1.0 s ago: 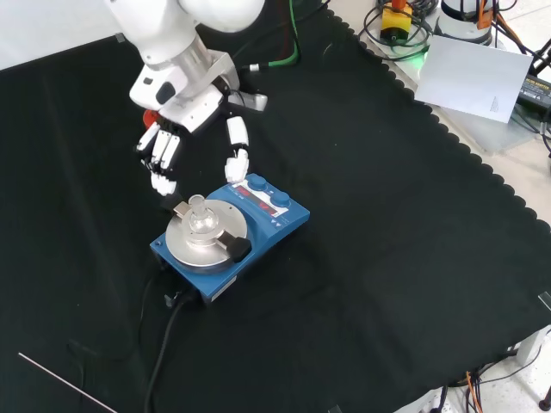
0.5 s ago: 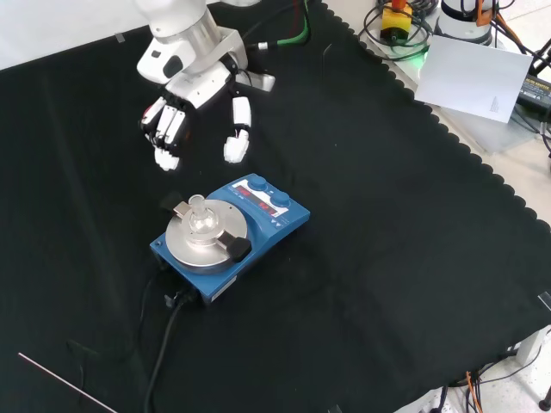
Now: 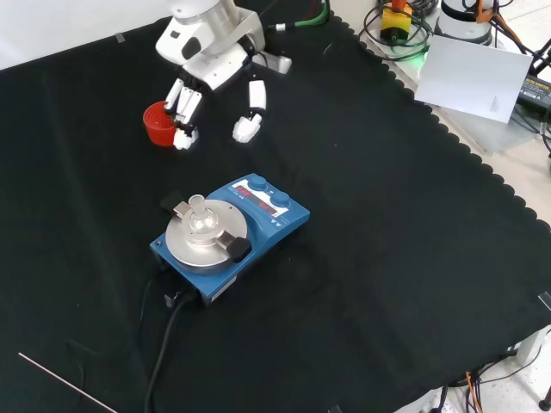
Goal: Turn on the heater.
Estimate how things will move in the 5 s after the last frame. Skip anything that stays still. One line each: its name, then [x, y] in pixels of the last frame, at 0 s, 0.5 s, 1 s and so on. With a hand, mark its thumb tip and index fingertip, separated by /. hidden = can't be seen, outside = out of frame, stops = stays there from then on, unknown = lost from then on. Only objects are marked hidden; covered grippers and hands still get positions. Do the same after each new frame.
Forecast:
white robot hand: [239, 139]/[181, 145] [253, 120]/[210, 138] [269, 117]/[233, 141] [278, 115]/[246, 146] [286, 122]/[258, 157] [292, 131]/[265, 168] [295, 138]/[270, 176] [298, 146]/[275, 184] [299, 150]/[276, 189] [299, 152]/[276, 191] [300, 154]/[277, 193]

